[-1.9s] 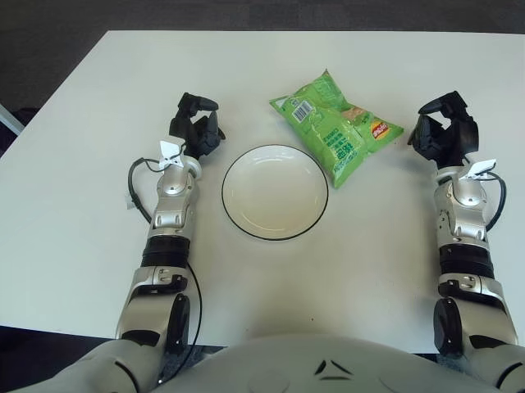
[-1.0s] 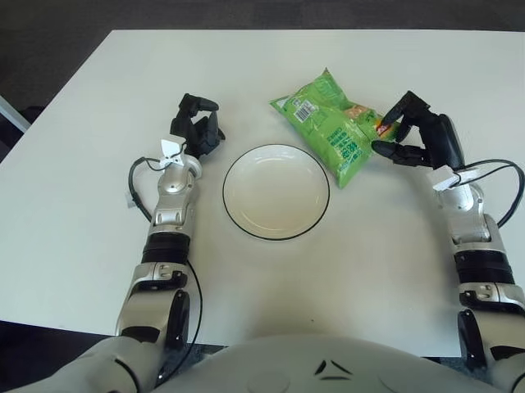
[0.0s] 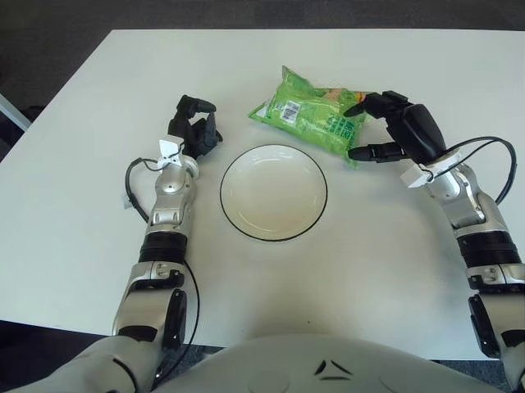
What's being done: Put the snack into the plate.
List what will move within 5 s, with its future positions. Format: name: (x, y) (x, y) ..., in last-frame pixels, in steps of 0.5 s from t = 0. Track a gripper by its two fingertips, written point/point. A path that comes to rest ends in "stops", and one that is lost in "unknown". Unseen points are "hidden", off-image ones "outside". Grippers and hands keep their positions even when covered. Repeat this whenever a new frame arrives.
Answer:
green snack bag: (315, 115) (314, 114) (313, 113) (313, 113) (313, 113) (313, 113) (314, 114) (321, 111) (329, 108) (337, 105) (342, 100)
right gripper: (348, 153)/(344, 115) (352, 146)/(350, 93) (356, 140)/(356, 72) (349, 133)/(347, 66) (339, 129)/(334, 65) (328, 127)/(321, 69) (317, 125)/(308, 73) (320, 124)/(314, 75) (327, 123)/(324, 76) (334, 122)/(334, 78) (340, 118)/(351, 80)

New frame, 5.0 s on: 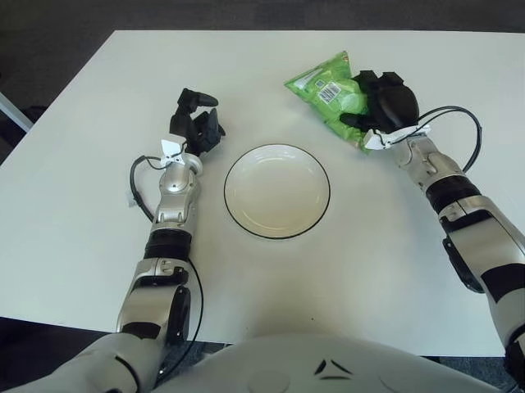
green snack bag: (342, 100) (345, 99) (347, 98) (343, 89) (337, 78) (324, 74) (301, 85) (287, 110) (289, 136) (296, 158) (300, 181)
right gripper: (340, 118)/(351, 80) (345, 118)/(355, 80) (350, 117)/(359, 80) (348, 112)/(357, 69) (344, 105)/(353, 56) (335, 103)/(343, 47) (319, 114)/(320, 58) (311, 136)/(301, 85) (315, 158)/(298, 108) (322, 174)/(298, 124) (330, 184)/(289, 138)

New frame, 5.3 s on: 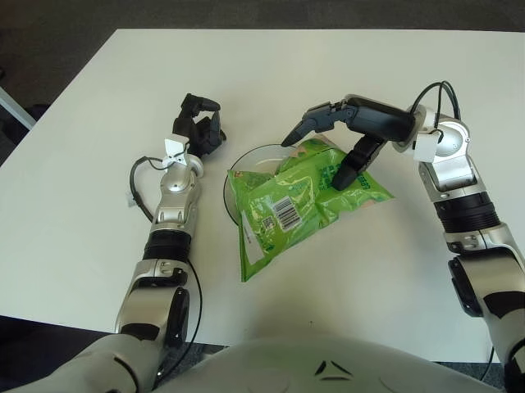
right gripper: (335, 188)/(281, 145) (337, 181)/(283, 135) (340, 169)/(287, 117) (350, 134)/(309, 73) (371, 106)/(344, 37) (385, 99)/(366, 38) (393, 105)/(378, 63) (402, 111)/(389, 88) (409, 112)/(397, 98) (414, 110)/(402, 100) (415, 109)/(404, 102)

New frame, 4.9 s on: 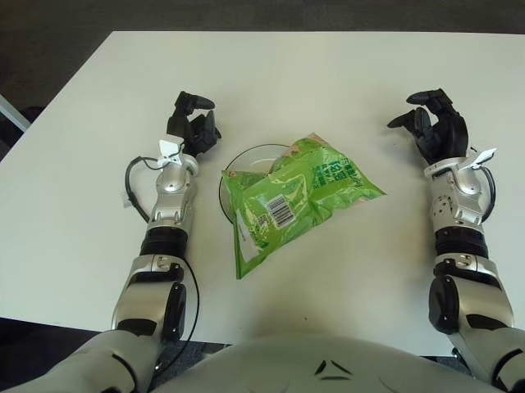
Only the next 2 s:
right gripper: (418, 108)/(406, 101) (404, 114)/(397, 107) (389, 120)/(389, 113) stops

